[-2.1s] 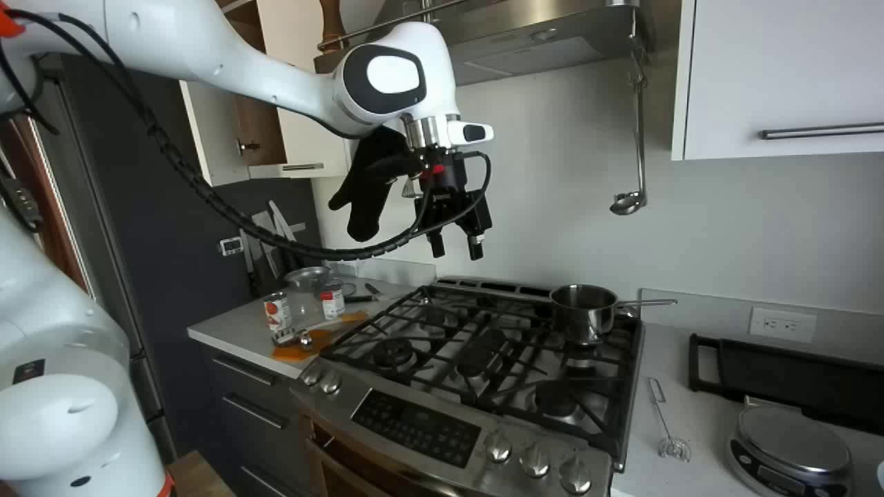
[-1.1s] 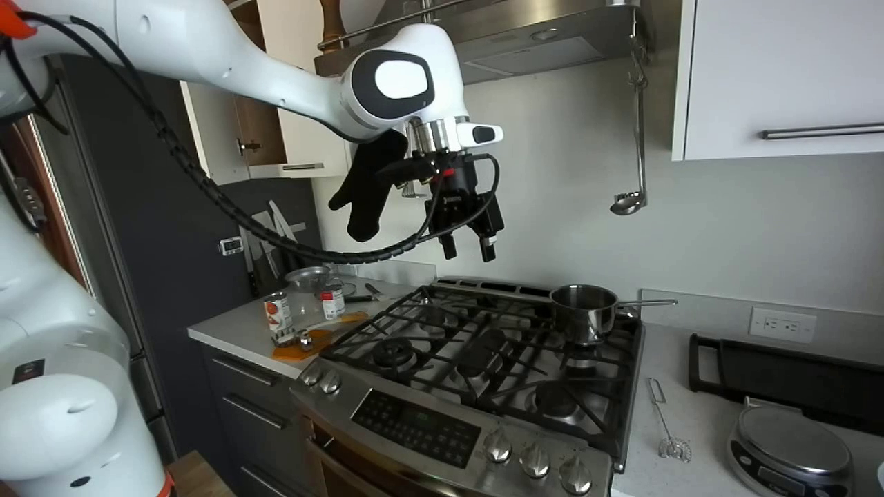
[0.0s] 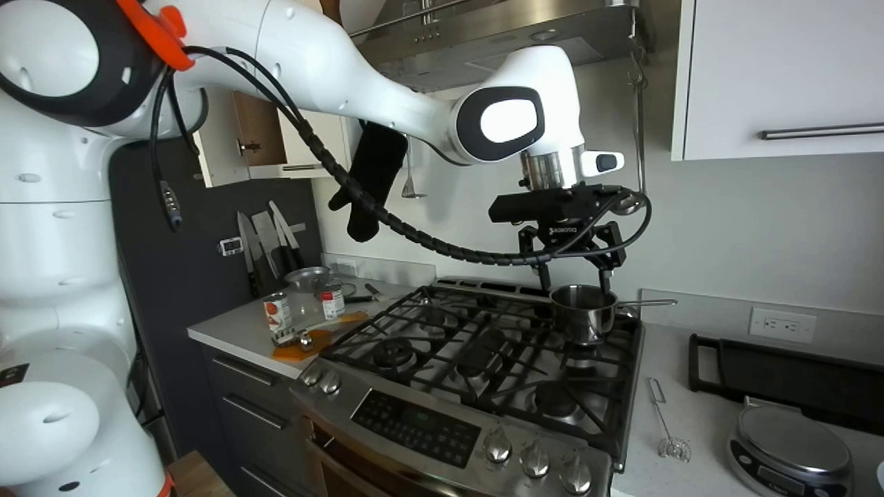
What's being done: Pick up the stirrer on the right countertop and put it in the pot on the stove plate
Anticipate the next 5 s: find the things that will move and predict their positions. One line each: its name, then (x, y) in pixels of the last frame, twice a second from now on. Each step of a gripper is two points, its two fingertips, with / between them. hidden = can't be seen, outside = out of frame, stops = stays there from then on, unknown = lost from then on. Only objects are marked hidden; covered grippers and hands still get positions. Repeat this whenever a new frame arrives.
gripper: (605, 293)/(549, 290) (605, 292)/(550, 289) (629, 335)/(571, 329) (653, 374)/(594, 369) (667, 386)/(610, 382) (672, 385)/(615, 383) (685, 402)/(632, 403) (686, 407)/(637, 411) (684, 405)/(637, 411) (681, 419)/(650, 422) (666, 428)/(662, 429)

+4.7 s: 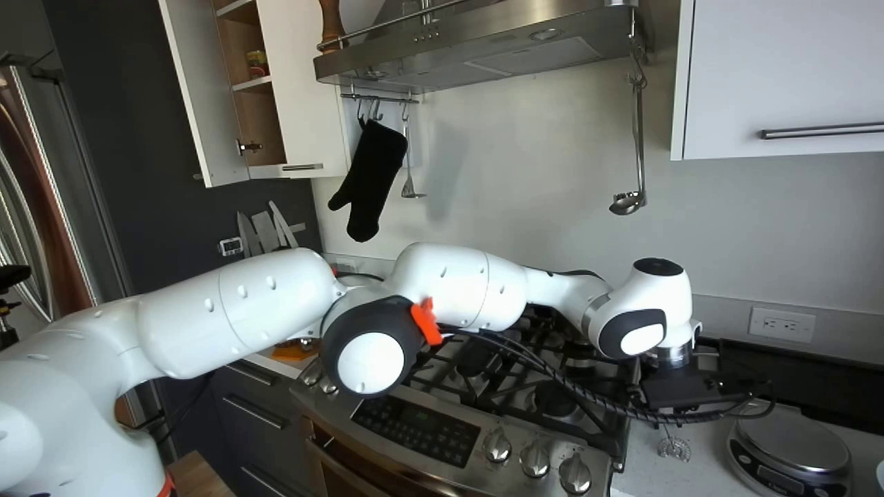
metal wire whisk: (667, 424) (672, 408) (676, 389) (667, 346) (641, 303) (602, 282) (583, 280) (575, 289) hidden (565, 298) (565, 298)
gripper: (677, 424)/(655, 427) (664, 427)/(662, 427) (673, 391)/(672, 392) (663, 349)/(662, 349) (640, 304)/(639, 305) (602, 275)/(601, 276) (572, 272)/(572, 273) (560, 283)/(559, 284) (564, 287)/(557, 293) (573, 267)/(557, 284) (593, 266)/(564, 285)

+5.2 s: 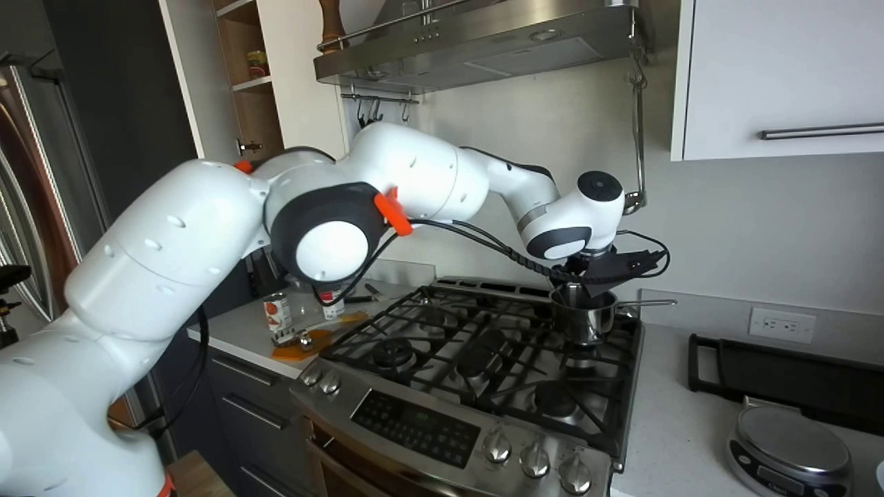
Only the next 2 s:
gripper: (595, 273)/(563, 288) (586, 292)/(546, 298) (568, 306)/(527, 303) (522, 337)/(483, 324) (464, 371)/(427, 351)

